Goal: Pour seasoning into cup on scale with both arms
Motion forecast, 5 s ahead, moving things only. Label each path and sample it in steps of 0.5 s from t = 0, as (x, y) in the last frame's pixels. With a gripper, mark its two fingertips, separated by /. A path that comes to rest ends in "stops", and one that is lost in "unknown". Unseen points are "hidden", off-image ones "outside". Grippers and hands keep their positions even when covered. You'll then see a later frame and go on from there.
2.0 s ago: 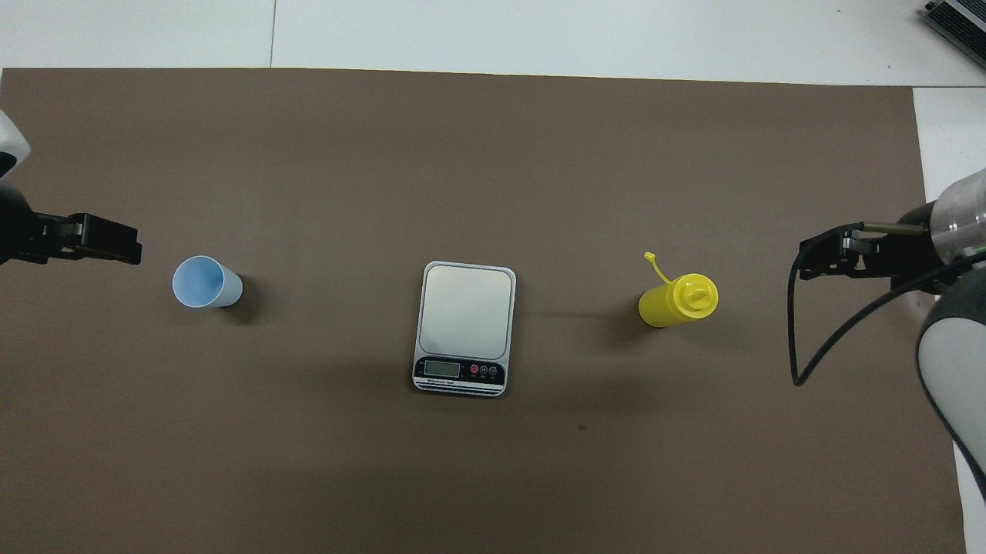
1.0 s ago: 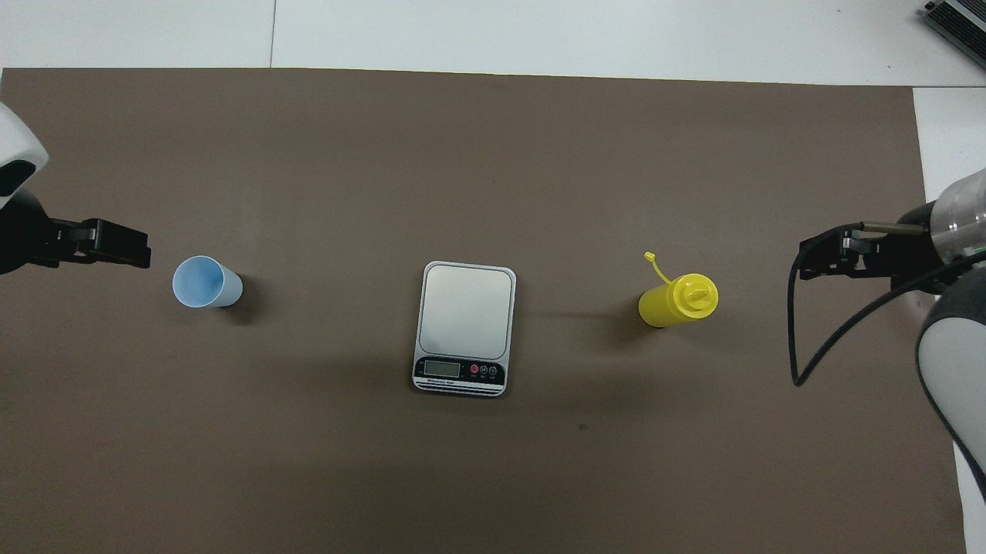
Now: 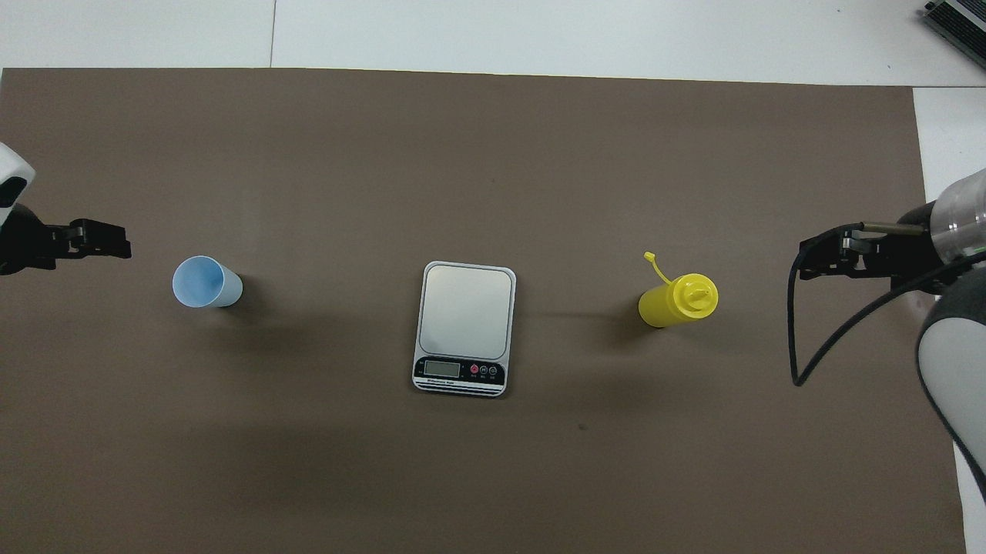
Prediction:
light blue cup: (206, 283) (206, 283) (206, 283) (204, 282) (202, 279) (224, 235) (328, 237) (416, 261) (458, 279) (464, 286) (464, 290)
robot's left gripper: (121, 248)/(49, 260) (174, 264)/(114, 279) (202, 279)/(147, 295) (192, 286)/(178, 290) (148, 256)/(146, 257) (169, 224)/(166, 225) (334, 249)/(332, 249) (407, 268)/(405, 268) (438, 282)/(436, 282) (442, 290)/(440, 290) (453, 284)/(422, 292)

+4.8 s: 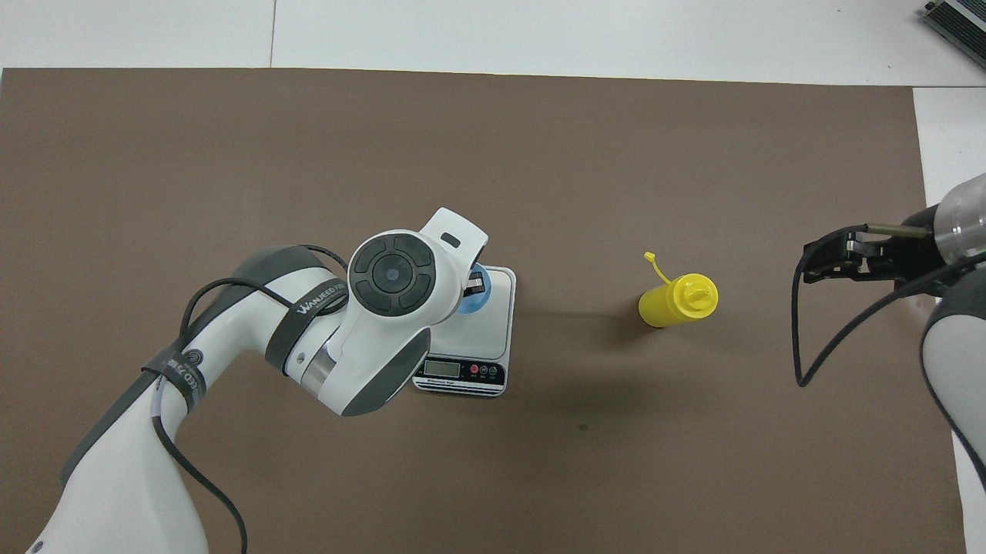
yellow squeeze bottle: (678, 302) (678, 302) (678, 302) (678, 302) (678, 302) (678, 302) (678, 302) (678, 302) (678, 302) (669, 288) (591, 258)
robot's left gripper: (446, 292)/(435, 295) (424, 250)/(364, 267) (325, 237)/(254, 248) (212, 245)/(129, 245) (132, 246)/(42, 248) (126, 246)/(39, 249) (103, 244)/(15, 246) (104, 246)/(16, 246) (107, 252)/(20, 252) (98, 254)/(10, 254) (93, 255)/(3, 255)
robot's right gripper: (895, 287)/(810, 274) (895, 287)/(810, 274) (902, 288)/(817, 274) (900, 280)/(817, 258) (860, 292)/(797, 246) (782, 301)/(737, 249) (735, 313)/(707, 258) (695, 324)/(676, 269) (670, 323)/(657, 272) (646, 301)/(642, 270) (601, 283)/(596, 250)

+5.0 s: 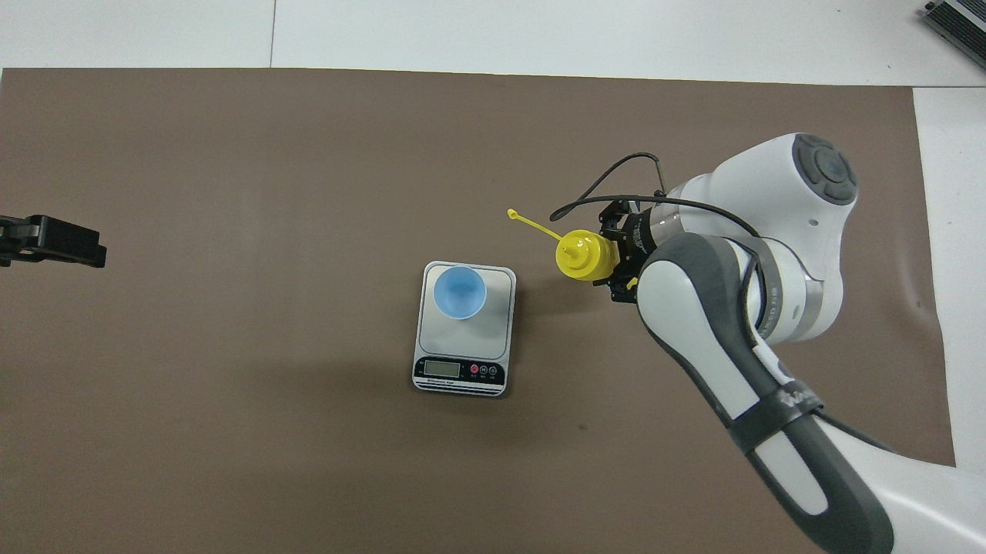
yellow squeeze bottle: (590, 257) (558, 245) (549, 227) (551, 214) (542, 204) (540, 200) (531, 199) (525, 201) (533, 208) (542, 215) (549, 237)
robot's left gripper: (93, 255)/(3, 255) (96, 255)/(7, 255) (97, 256)/(7, 255) (101, 256)/(12, 255) (101, 256)/(12, 255) (102, 256)/(12, 255) (102, 257)/(13, 255) (102, 257)/(13, 255) (102, 257)/(12, 256) (103, 258)/(14, 257) (114, 260)/(26, 257)
robot's right gripper: (600, 282)/(595, 249) (583, 253)/(574, 220) (560, 245)/(545, 215) (562, 227)/(542, 199) (553, 216)/(527, 191) (545, 205)/(516, 183) (533, 205)/(502, 187) (537, 202)/(507, 182) (538, 223)/(514, 196) (550, 234)/(539, 199) (561, 271)/(557, 236)

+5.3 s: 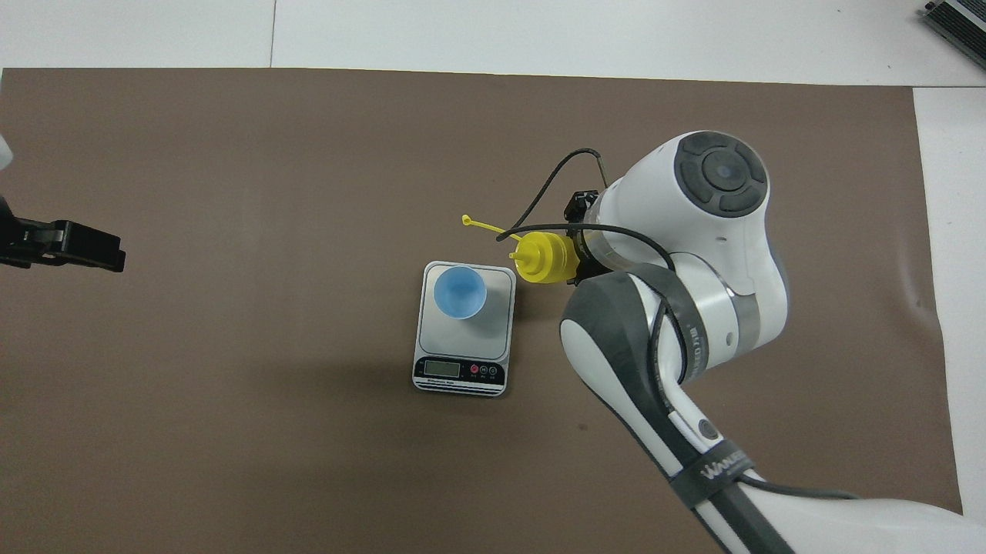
yellow squeeze bottle: (559, 255) (591, 271) (655, 295) (687, 309) stops
robot's right gripper: (582, 287)/(574, 254) (629, 305)/(617, 272) (668, 323)/(657, 291) (676, 328)/(667, 296) (681, 335)/(669, 290) (708, 334)/(690, 277) (803, 315)/(761, 266) (780, 302)/(715, 277) (801, 254)/(727, 241) (862, 234)/(782, 223) (904, 258)/(819, 250)

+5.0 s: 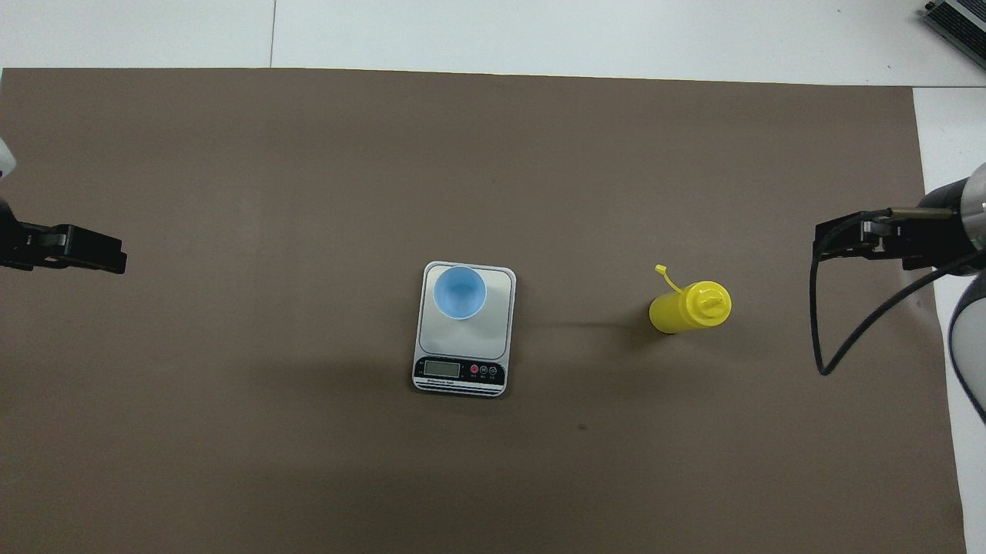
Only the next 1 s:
robot's right gripper: (903, 259)/(819, 251) (878, 270)/(795, 264) (878, 272)/(795, 267)

